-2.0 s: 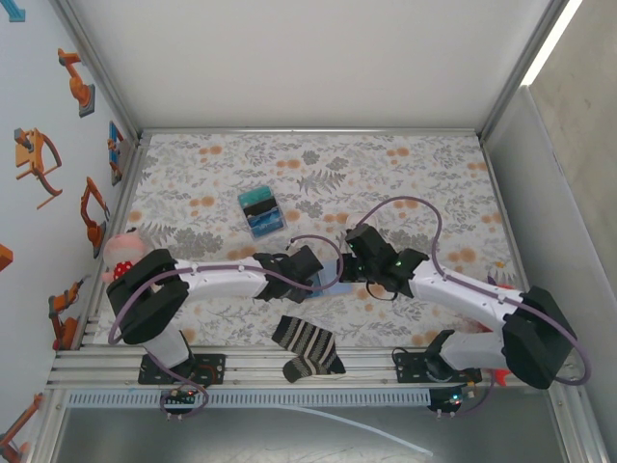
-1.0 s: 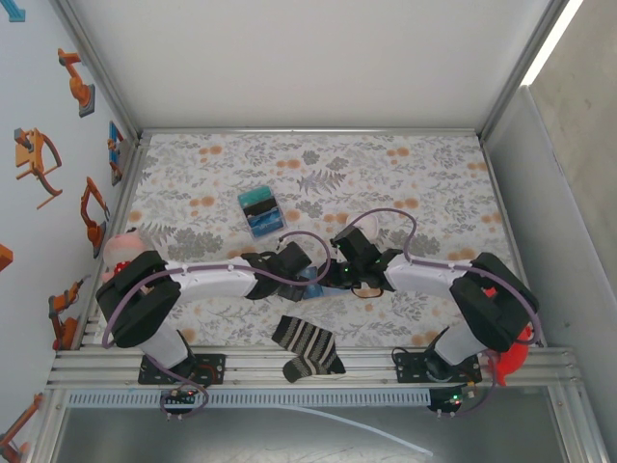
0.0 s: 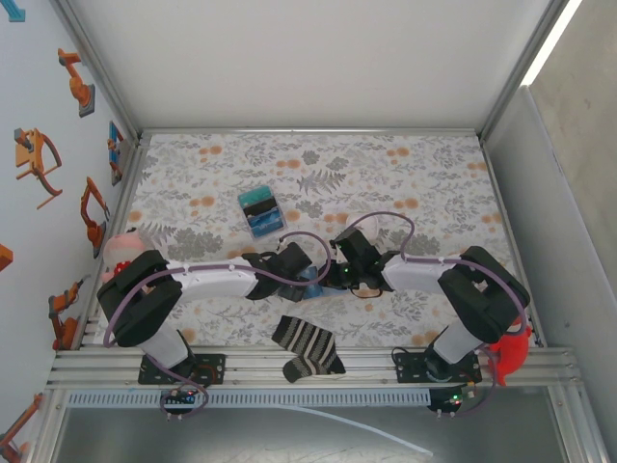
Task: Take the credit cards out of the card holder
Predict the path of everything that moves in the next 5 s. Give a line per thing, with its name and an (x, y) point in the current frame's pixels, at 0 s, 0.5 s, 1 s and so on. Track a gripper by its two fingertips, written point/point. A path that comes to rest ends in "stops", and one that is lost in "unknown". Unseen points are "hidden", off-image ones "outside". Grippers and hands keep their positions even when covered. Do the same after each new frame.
blue credit card: (310, 282) (309, 281) (308, 281) (309, 280) (314, 279) (317, 278) (318, 278) (317, 277) (322, 272) (326, 265) (315, 265)
robot's left gripper: (268, 270)/(297, 285) (267, 269)/(296, 284) (265, 269)/(294, 284) (264, 269)/(293, 284) (264, 268)/(294, 283) (266, 264)/(296, 280) (278, 263)/(306, 280) (279, 263)/(307, 280) (280, 262)/(308, 279) (271, 235)/(303, 250) (285, 233)/(303, 257)
robot's right gripper: (318, 280)/(320, 280) (317, 280)/(319, 280) (314, 279)/(315, 279) (316, 277)/(316, 277) (324, 277)/(324, 277) (328, 277)/(328, 277) (327, 275)/(327, 275) (319, 275)/(324, 276) (328, 274)/(328, 274) (331, 258)/(331, 258) (318, 261)/(318, 261)

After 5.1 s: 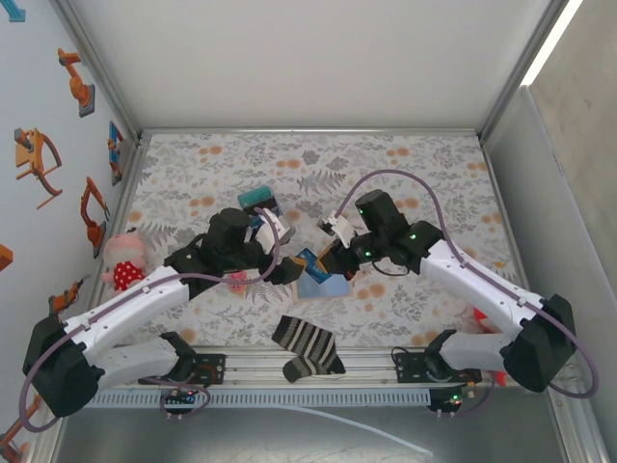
blue credit card: (313, 265) (312, 271) (304, 258) (284, 238) (284, 235) (284, 238) (290, 249) (291, 256) (286, 247) (276, 231) (264, 214)
robot's left gripper: (290, 240)/(304, 264) (304, 268)/(304, 270) (294, 259)/(294, 259) (277, 245)/(277, 245) (273, 236)/(276, 238) (253, 223)/(269, 237) (283, 231)/(293, 245) (292, 243)/(295, 248) (292, 246)/(292, 246) (276, 219)/(276, 219) (266, 205)/(266, 205)
robot's right gripper: (317, 263)/(317, 263) (316, 268)/(316, 268) (317, 263)/(327, 249) (302, 241)/(310, 234) (294, 234)/(294, 234) (297, 240)/(297, 240) (303, 251)/(303, 251) (304, 256)/(304, 256) (303, 258)/(308, 250) (312, 245)/(323, 238) (322, 243)/(335, 239)

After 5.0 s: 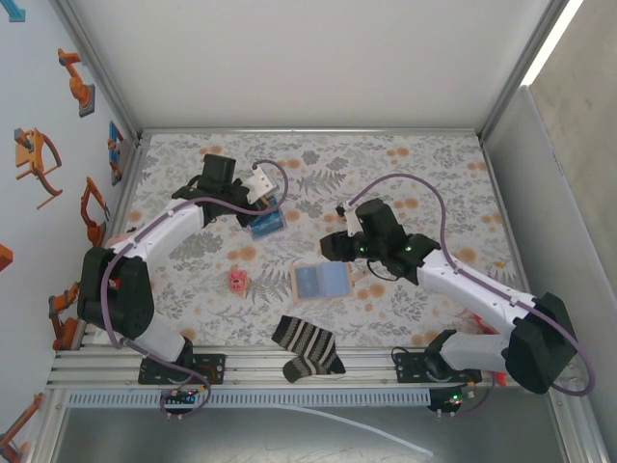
robot's left gripper: (266, 205)/(266, 205) (269, 211)/(269, 211) (270, 210)/(271, 213) (263, 191)/(276, 215) (251, 201)/(273, 228) (218, 210)/(251, 225) (199, 223)/(234, 227) (202, 227)/(237, 229) (203, 230)/(238, 232) (207, 228)/(242, 233) (210, 230)/(245, 237)
robot's right gripper: (322, 243)/(335, 239) (324, 244)/(338, 240) (324, 244)/(338, 240) (323, 250)/(337, 247) (315, 268)/(331, 263) (302, 279)/(317, 271) (298, 283)/(313, 275) (296, 287)/(311, 280) (298, 284)/(306, 281) (301, 281)/(304, 280) (305, 273)/(308, 272)

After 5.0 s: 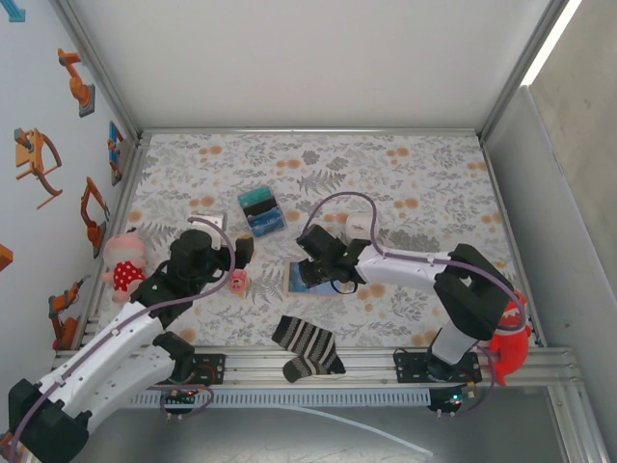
robot's left gripper: (210, 230)/(245, 237) (219, 227)/(254, 238) (238, 235)/(269, 253) (260, 241)/(284, 264) (262, 242)/(287, 264) (265, 258)/(290, 279) (266, 263)/(294, 282) (267, 261)/(296, 276) (265, 266)/(295, 280) stops
robot's right gripper: (305, 273)/(308, 272) (321, 276)/(327, 275) (341, 275)/(348, 275) (347, 265)/(354, 265) (349, 262)/(356, 263) (348, 264)/(355, 265) (332, 269)/(335, 269) (319, 274)/(323, 275) (317, 277)/(321, 278) (313, 279)/(318, 280) (310, 278)/(313, 279)

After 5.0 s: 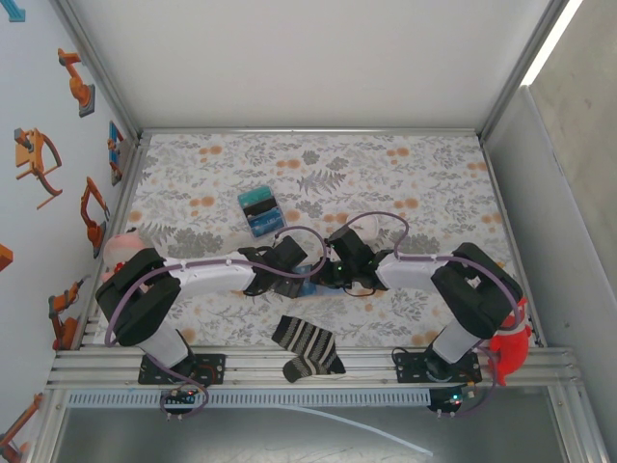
blue credit card: (305, 281) (305, 280) (305, 278) (306, 277) (308, 276) (310, 274) (314, 273) (320, 268) (323, 260) (317, 262) (313, 266)
robot's left gripper: (263, 269)/(293, 283) (263, 269)/(293, 283) (263, 269)/(292, 283) (262, 269)/(292, 283) (262, 268)/(291, 283) (262, 268)/(291, 283) (261, 268)/(290, 282) (258, 260)/(288, 276) (266, 234)/(296, 253) (290, 242)/(302, 262) (306, 262)/(306, 266)
robot's right gripper: (310, 278)/(313, 279) (306, 277)/(310, 279) (309, 274)/(311, 276) (310, 271)/(313, 273) (313, 271)/(315, 273) (316, 271)/(316, 272) (320, 268)/(320, 268) (327, 260)/(327, 260) (331, 253)/(331, 253) (322, 256)/(322, 256) (317, 261)/(317, 261)

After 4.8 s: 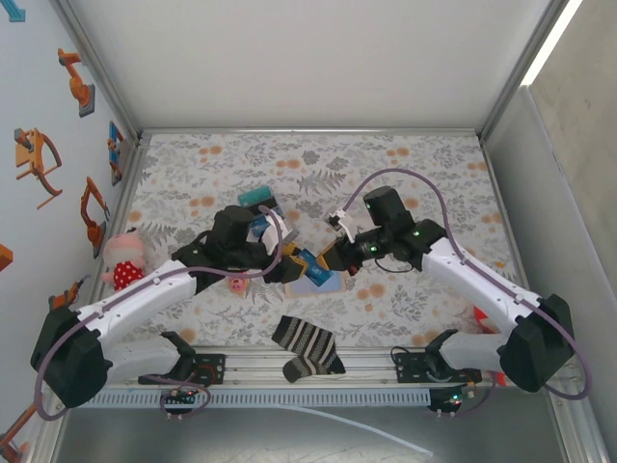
blue credit card: (313, 267) (312, 265) (297, 251) (289, 243) (287, 244) (290, 253) (295, 265) (294, 267) (294, 265) (292, 261) (276, 237)
robot's left gripper: (300, 253)/(306, 268) (306, 266)/(306, 266) (287, 256)/(287, 256) (281, 244)/(281, 244) (274, 240)/(280, 249) (265, 233)/(276, 252) (285, 252)/(290, 266) (293, 262)/(293, 263) (294, 261)/(294, 261) (289, 257)/(289, 257) (272, 236)/(272, 236)
robot's right gripper: (318, 261)/(318, 261) (317, 259)/(318, 258) (322, 251)/(330, 242) (296, 246)/(298, 240) (292, 244)/(292, 244) (298, 255)/(298, 255) (301, 266)/(301, 266) (299, 267)/(299, 267) (298, 267)/(299, 261) (304, 267)/(310, 247) (322, 257)/(341, 230)

